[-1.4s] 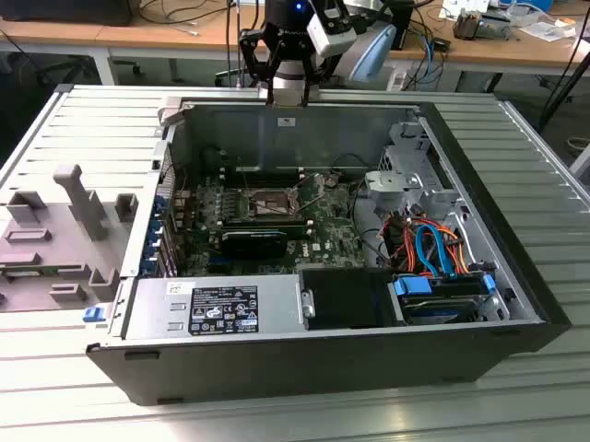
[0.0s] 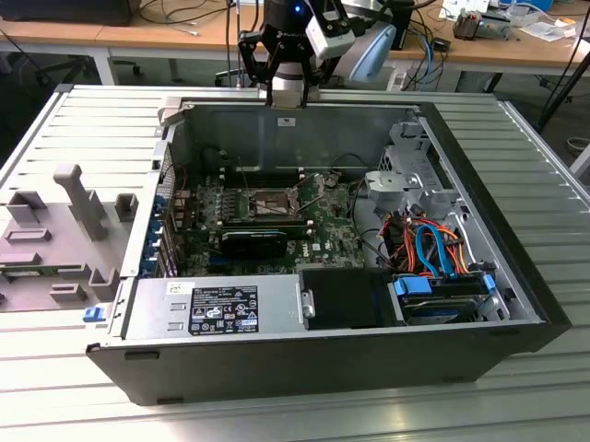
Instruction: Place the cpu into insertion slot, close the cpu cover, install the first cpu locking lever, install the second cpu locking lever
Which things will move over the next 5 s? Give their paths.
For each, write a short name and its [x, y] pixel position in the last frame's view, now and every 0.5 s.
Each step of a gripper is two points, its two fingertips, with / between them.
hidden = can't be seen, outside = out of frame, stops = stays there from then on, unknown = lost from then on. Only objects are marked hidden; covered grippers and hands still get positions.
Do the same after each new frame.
silver square CPU: [288, 99] [287, 100] [287, 101] [287, 101] [287, 102] [287, 103] [287, 104] [287, 105] [287, 115] stops
gripper: [300, 106]/[271, 105] [300, 106]/[271, 105] [300, 107]/[271, 106] [300, 107]/[271, 106] [301, 108]/[271, 107] [301, 109]/[271, 108] [301, 110]/[271, 109] [301, 110]/[271, 109] [301, 115]/[271, 114] [300, 122]/[271, 121] [300, 123]/[271, 122]

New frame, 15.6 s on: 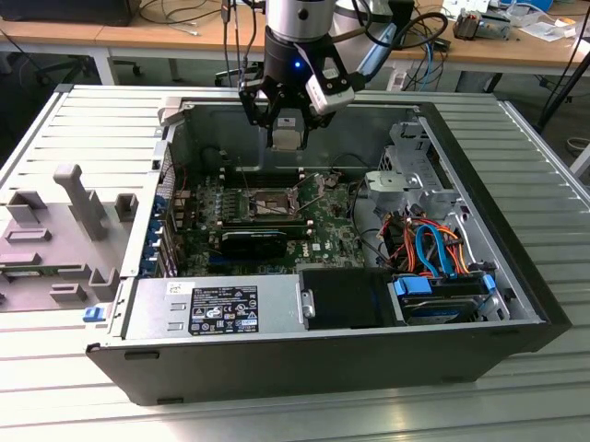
silver square CPU: [287, 140] [287, 141] [287, 142] [287, 143] [287, 145] [287, 147] [287, 148] stops

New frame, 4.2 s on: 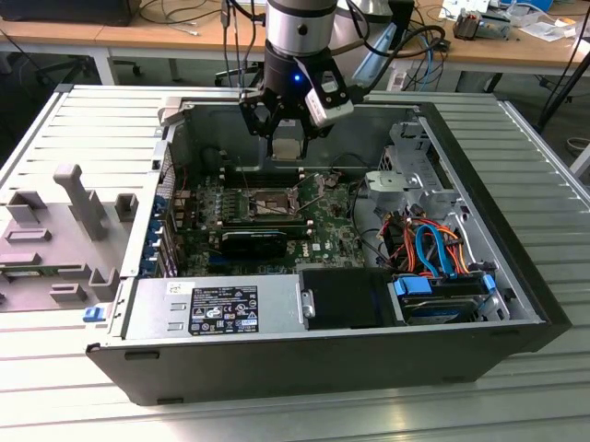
silver square CPU: [287, 149] [287, 151] [287, 152] [287, 154] [287, 155] [287, 155] [286, 159] [286, 162] stops
gripper: [300, 155]/[272, 155] [300, 156]/[272, 156] [300, 158]/[272, 157] [300, 160]/[272, 159] [300, 160]/[272, 160] [300, 161]/[272, 160] [300, 163]/[272, 162] [300, 166]/[272, 165] stops

